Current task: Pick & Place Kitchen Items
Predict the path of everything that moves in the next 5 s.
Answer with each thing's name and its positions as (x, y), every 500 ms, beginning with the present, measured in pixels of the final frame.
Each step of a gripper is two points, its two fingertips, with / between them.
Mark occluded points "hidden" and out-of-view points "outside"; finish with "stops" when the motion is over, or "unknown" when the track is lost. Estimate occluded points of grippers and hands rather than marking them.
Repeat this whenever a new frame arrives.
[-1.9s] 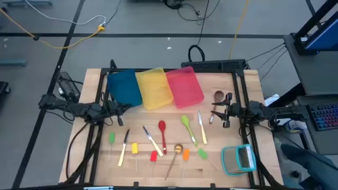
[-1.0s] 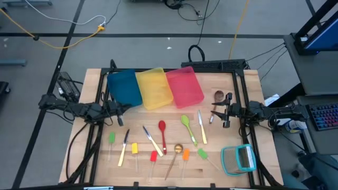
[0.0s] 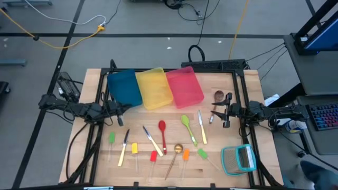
robot's right gripper: (210, 112)/(211, 106) (210, 112)/(211, 106) (210, 112)/(211, 106) (210, 112)/(211, 106) (210, 112)/(211, 106) (210, 112)/(211, 106) (210, 112)/(211, 106) (210, 112)/(211, 106) (210, 112)/(211, 106) (212, 110)/(212, 104) (215, 104)/(217, 98)

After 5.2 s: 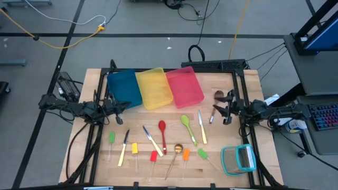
robot's left gripper: (132, 102)/(132, 102) (133, 112)/(133, 113) (137, 112)/(136, 117) (151, 119)/(151, 124) (160, 126)/(161, 129) (158, 124)/(161, 126) (159, 121)/(162, 123) (159, 120)/(162, 123) (159, 122)/(161, 124) (164, 123)/(164, 123) (165, 121)/(165, 121)
robot's right gripper: (212, 107)/(213, 101) (210, 112)/(209, 105) (191, 117)/(191, 110) (183, 120)/(183, 114) stops

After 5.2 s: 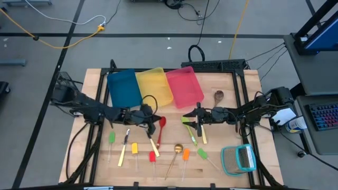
red spoon: (161, 131) (148, 115) (135, 98) (126, 89) (122, 94) (122, 97) stops
robot's left gripper: (160, 116)/(160, 117) (144, 102)/(144, 102) (129, 86)/(129, 86) (117, 77)/(117, 77) (117, 82)/(117, 82) (118, 86)/(118, 86) (118, 85)/(120, 86) (136, 84)/(136, 85) (142, 102)/(142, 106) (155, 119)/(154, 124) (160, 121)/(160, 126)
robot's right gripper: (182, 122)/(183, 117) (182, 123)/(183, 117) (182, 123)/(183, 117) (182, 123)/(183, 117) (182, 123)/(182, 116) (182, 122)/(182, 116) (182, 122)/(182, 116) (182, 120)/(183, 113) (182, 118)/(183, 113) (182, 123)/(183, 118) (180, 140)/(181, 134)

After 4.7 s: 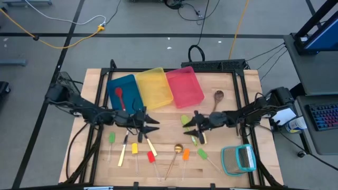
gold metal spoon: (174, 159) (174, 159) (174, 159) (174, 160) (169, 156) (166, 149) (163, 141) (161, 134) (161, 132) (160, 131) (148, 118)
cream-handled knife: (148, 140) (148, 140) (148, 140) (148, 140) (148, 140) (148, 140) (148, 140) (148, 140) (156, 132) stops
robot's left gripper: (160, 123)/(160, 128) (160, 121)/(160, 126) (160, 120)/(160, 125) (160, 120)/(160, 125) (160, 120)/(160, 125) (160, 126)/(160, 131) (167, 135)/(167, 139) (167, 133)/(167, 135) (167, 131)/(167, 132) (164, 129)/(164, 130) (147, 109)/(147, 110)
robot's right gripper: (183, 133)/(182, 127) (180, 144)/(181, 139) (178, 147)/(179, 142) (179, 147)/(179, 146) (174, 143)/(174, 142) (171, 130)/(171, 130) (171, 125)/(171, 125) (170, 123)/(170, 123) (170, 124)/(170, 122) (173, 127)/(173, 122) (179, 131)/(179, 125)

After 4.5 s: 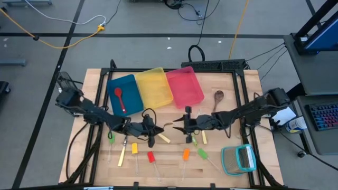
gold metal spoon: (160, 131) (148, 118) (136, 106) (124, 93) (126, 95) (128, 97) (129, 98) (131, 97) stops
robot's left gripper: (164, 129)/(164, 130) (147, 109)/(147, 110) (130, 90)/(130, 91) (126, 91)/(127, 92) (127, 93)/(128, 93) (126, 93)/(128, 93) (132, 87)/(134, 88) (136, 88)/(137, 89) (139, 89)/(140, 91) stops
robot's right gripper: (173, 127)/(173, 122) (179, 131)/(179, 125) (180, 130)/(180, 125) (179, 130)/(179, 125) (179, 130)/(179, 125) (179, 130)/(179, 125) (187, 113)/(189, 110) (205, 108)/(209, 107) (211, 105)/(215, 106) (211, 104)/(215, 104) (213, 103)/(217, 103)

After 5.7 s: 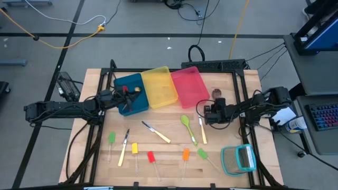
dark wooden spoon: (215, 104) (217, 101) (214, 99) (192, 101) (173, 102) (171, 102) (169, 102) (168, 103) (169, 105) stops
robot's left gripper: (139, 92)/(141, 93) (139, 92)/(141, 94) (142, 98)/(143, 100) (141, 103)/(142, 105) (149, 107)/(150, 110) (161, 103)/(162, 105) (165, 99)/(167, 101) (167, 98)/(168, 99) (167, 97)/(169, 99) (168, 98)/(169, 99) (165, 97)/(166, 98)
robot's right gripper: (215, 104)/(217, 104) (224, 104)/(225, 104) (212, 98)/(213, 98) (191, 101)/(192, 100) (170, 102)/(171, 101) (168, 102)/(168, 101) (167, 103)/(167, 102) (166, 104)/(167, 103) (166, 106)/(167, 105) (166, 106)/(167, 104) (168, 107)/(171, 102)

